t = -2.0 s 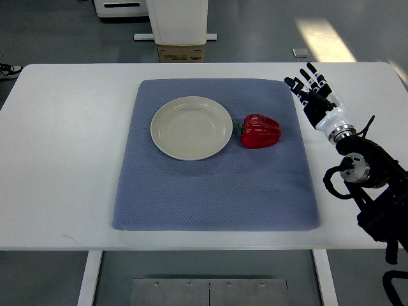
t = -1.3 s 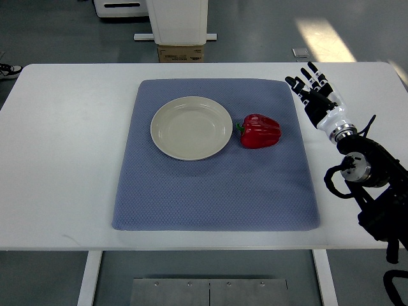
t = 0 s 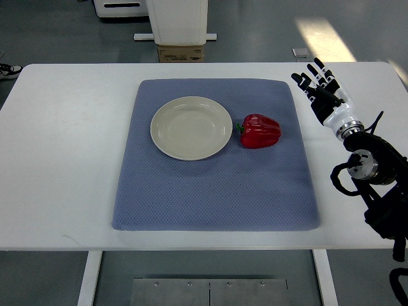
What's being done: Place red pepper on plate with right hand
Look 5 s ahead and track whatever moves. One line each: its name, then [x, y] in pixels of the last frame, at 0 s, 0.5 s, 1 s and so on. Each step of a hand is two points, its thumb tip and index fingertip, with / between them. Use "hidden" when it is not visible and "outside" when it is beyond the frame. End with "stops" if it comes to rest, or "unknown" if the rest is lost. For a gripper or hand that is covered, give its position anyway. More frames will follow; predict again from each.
red bell pepper: [260, 131] [260, 131] [260, 131] [260, 131] [260, 131] [260, 131] [260, 131] [260, 131] [260, 132] [259, 127] [248, 105]
black and white robot hand: [307, 89]/[316, 59] [309, 87]/[317, 56] [298, 86]/[309, 52] [271, 97]/[288, 57] [265, 120]/[266, 73] [261, 140]/[250, 87] [260, 146]/[247, 94] [254, 149]/[242, 99] [254, 148]/[242, 111] [253, 140]/[243, 112] [241, 119]/[232, 89]

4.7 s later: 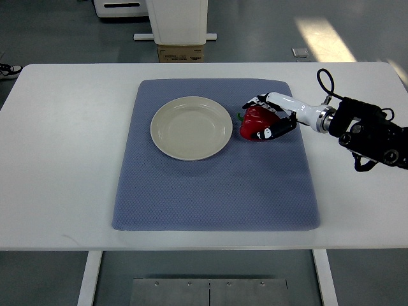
red bell pepper: [259, 123] [241, 93] [203, 95] [190, 109] [193, 119] [197, 121] [201, 123] stops
black and white robot hand: [252, 136]/[243, 108] [232, 107]/[225, 77] [195, 110]/[185, 79] [182, 124]/[172, 93] [186, 134]/[177, 98] [191, 136]/[182, 94] [195, 139]/[186, 89] [191, 124]/[188, 69] [220, 90]/[231, 43] [269, 63]/[296, 34] [289, 58]/[316, 42]

